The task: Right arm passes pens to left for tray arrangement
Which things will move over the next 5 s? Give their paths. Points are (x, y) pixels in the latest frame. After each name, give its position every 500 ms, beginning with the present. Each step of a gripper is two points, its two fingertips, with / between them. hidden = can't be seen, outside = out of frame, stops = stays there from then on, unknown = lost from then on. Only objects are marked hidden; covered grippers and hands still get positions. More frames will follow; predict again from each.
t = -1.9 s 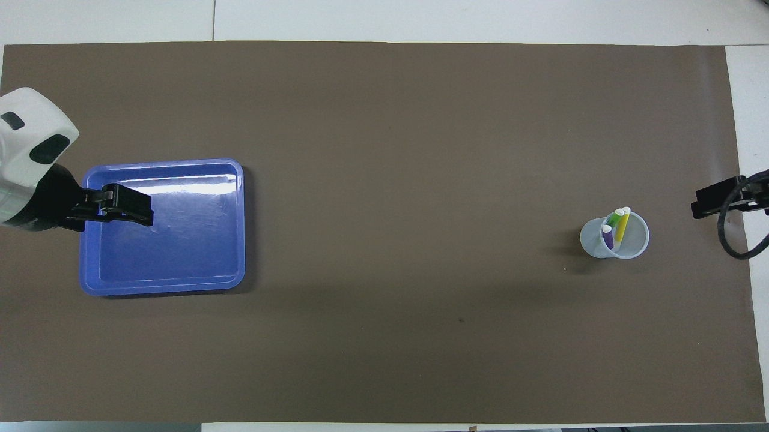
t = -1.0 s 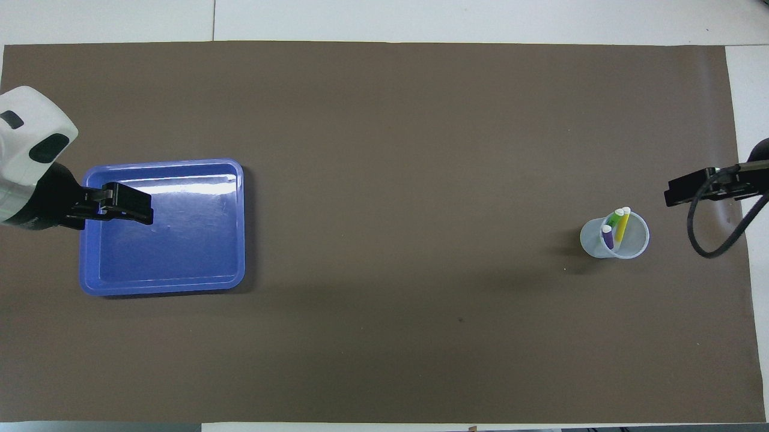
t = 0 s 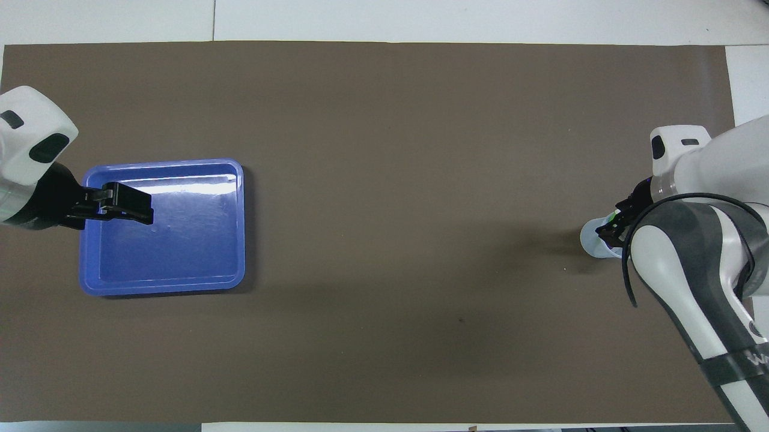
purple pen: hidden hidden hidden hidden hidden (560, 220) (518, 222) (427, 217) (339, 208) (320, 209) (320, 209)
robot's left gripper: (146, 216)/(83, 221) (147, 216)/(83, 221) (147, 216)/(84, 222) (147, 217)/(84, 222) (147, 217)/(84, 222) (147, 217)/(84, 222) (148, 217)/(85, 224) (192, 203)/(143, 243) (262, 166)/(252, 229) (285, 167)/(293, 225) (311, 183)/(317, 240)
robot's right gripper: (618, 210)/(600, 233) (607, 219)/(593, 239) (606, 223)/(593, 242) (608, 227)/(598, 242) (606, 228)/(601, 235) (638, 189)/(631, 196) (515, 197)/(505, 199) (437, 192)/(428, 188) (368, 197)/(360, 190) (348, 202)/(341, 194) (349, 202)/(342, 194)

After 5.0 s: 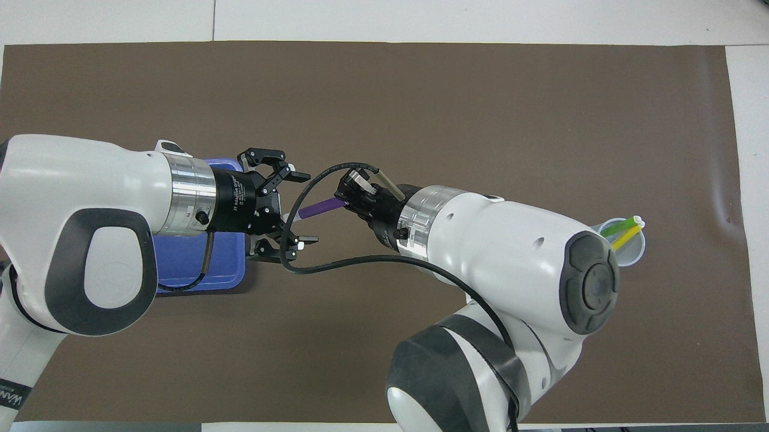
purple pen: (320, 209) (320, 209) (321, 212) (321, 215) (323, 215) (309, 218) (257, 224) (221, 235) (204, 239) stops
robot's left gripper: (311, 183)/(317, 240) (316, 193)/(322, 237) (320, 205)/(323, 232) (319, 211)/(321, 222) (320, 211)/(322, 223) (312, 210)/(313, 221) (265, 201)/(263, 212) (204, 222)/(197, 227) (197, 232)/(188, 233) (204, 237)/(196, 237) (208, 236)/(192, 237)
robot's right gripper: (349, 202)/(342, 194) (349, 202)/(342, 194) (349, 203)/(342, 195) (349, 207)/(342, 199) (360, 209)/(342, 189) (444, 220)/(398, 196) (589, 191)/(547, 197) (647, 168)/(627, 208) (629, 193)/(620, 229) (628, 207)/(622, 232) (632, 212)/(628, 231)

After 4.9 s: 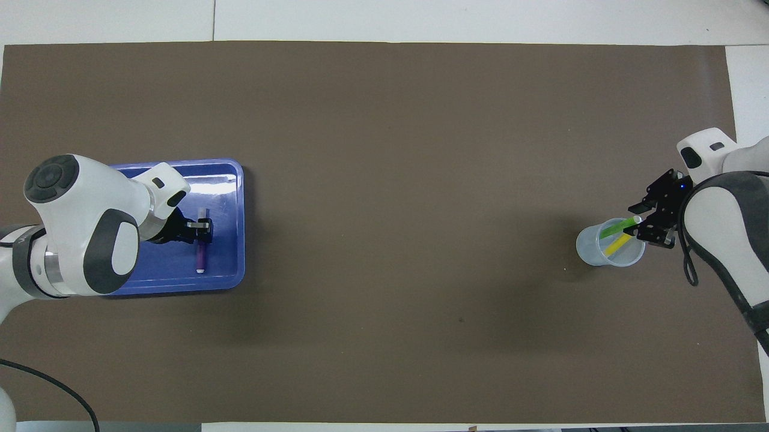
green pen: (619, 227) (619, 226) (619, 225) (624, 223) (645, 219) (560, 214) (474, 209) (389, 204) (363, 214) (353, 217) (353, 217)
robot's left gripper: (206, 237)/(194, 237) (217, 234)/(176, 237) (216, 234)/(176, 236) (205, 217)/(161, 222) (212, 194)/(164, 217) (229, 186)/(192, 233) (248, 155)/(234, 218) (307, 158)/(308, 220) (341, 188)/(336, 248) (349, 185)/(345, 240) (353, 190)/(350, 237)
robot's right gripper: (632, 211)/(628, 232) (632, 213)/(628, 230) (632, 218)/(630, 226) (640, 214)/(638, 223) (668, 208)/(665, 216) (548, 194)/(541, 197) (451, 201)/(442, 199) (388, 216)/(379, 212) (377, 225)/(369, 221) stops

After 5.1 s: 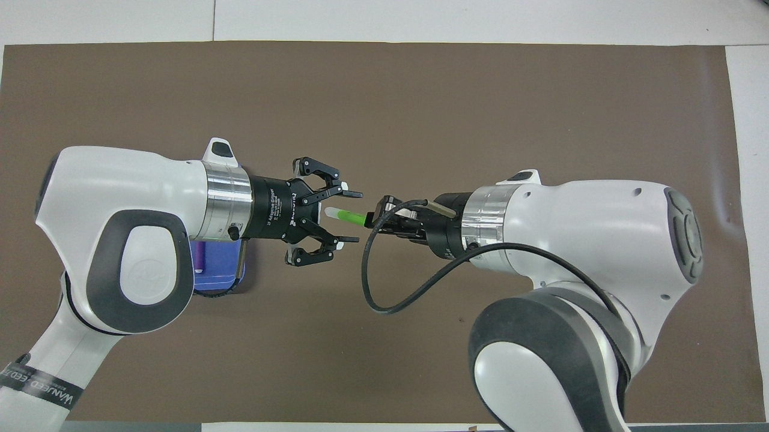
green pen: (353, 217) (353, 217) (348, 210) (344, 204) (320, 201) (254, 202) (206, 220) (167, 234) (154, 240) stops
robot's left gripper: (355, 193)/(352, 236) (358, 210)/(357, 221) (354, 203)/(353, 215) (345, 196)/(345, 208) (323, 186)/(323, 198) (248, 187)/(245, 197) (180, 205)/(173, 212) (160, 230)/(151, 232) (159, 239)/(151, 241) stops
robot's right gripper: (378, 226)/(369, 222) (381, 221)/(372, 217) (388, 226)/(365, 215) (464, 237)/(413, 227) (602, 221)/(548, 224) (654, 221)/(608, 220) (649, 226)/(614, 222) (642, 222)/(611, 219) (642, 222)/(614, 220) (638, 223)/(618, 222) (636, 223)/(620, 222)

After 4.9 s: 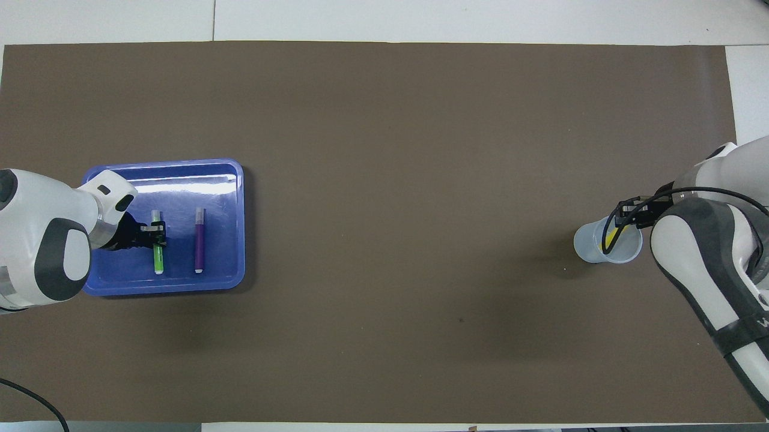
yellow pen: (616, 234) (621, 234) (644, 232) (624, 224) (522, 220) (411, 218) (342, 230) (342, 238) stops
robot's left gripper: (161, 241)/(153, 242) (166, 239)/(148, 243) (170, 230)/(128, 238) (191, 209)/(146, 230) (240, 180)/(213, 230) (267, 160)/(267, 220) (326, 180)/(332, 239) (340, 194)/(345, 254) (342, 205)/(345, 261) (343, 213)/(345, 263) (345, 221)/(348, 262)
robot's right gripper: (637, 223)/(617, 222) (632, 223)/(623, 223) (668, 212)/(658, 213) (627, 198)/(616, 200) (486, 198)/(475, 195) (407, 212)/(396, 207) (368, 223)/(358, 217) (370, 232)/(361, 225) stops

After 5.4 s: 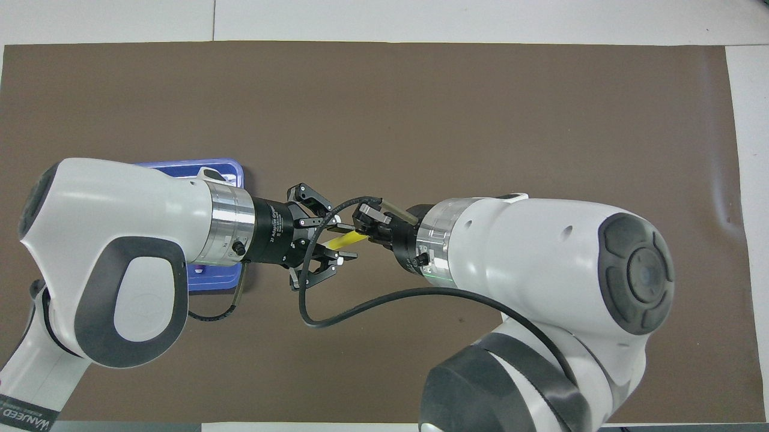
yellow pen: (344, 241) (344, 240) (344, 238) (342, 229) (288, 225) (179, 254) (140, 259) (124, 256) (130, 251) stops
robot's left gripper: (348, 227)/(350, 254) (349, 233)/(350, 244) (349, 232)/(350, 242) (345, 225)/(346, 236) (278, 217)/(276, 227) (189, 241)/(183, 247) (132, 255)/(124, 256) (131, 250)/(124, 252) (136, 245)/(128, 246) (144, 242)/(116, 248) (146, 239)/(106, 246)
robot's right gripper: (372, 234)/(363, 227) (372, 234)/(363, 228) (380, 236)/(359, 222) (435, 244)/(382, 222) (597, 217)/(543, 204) (683, 217)/(621, 216) (683, 225)/(625, 225) (708, 217)/(648, 214) (702, 212)/(642, 214) (716, 207)/(655, 209) (742, 191)/(679, 192)

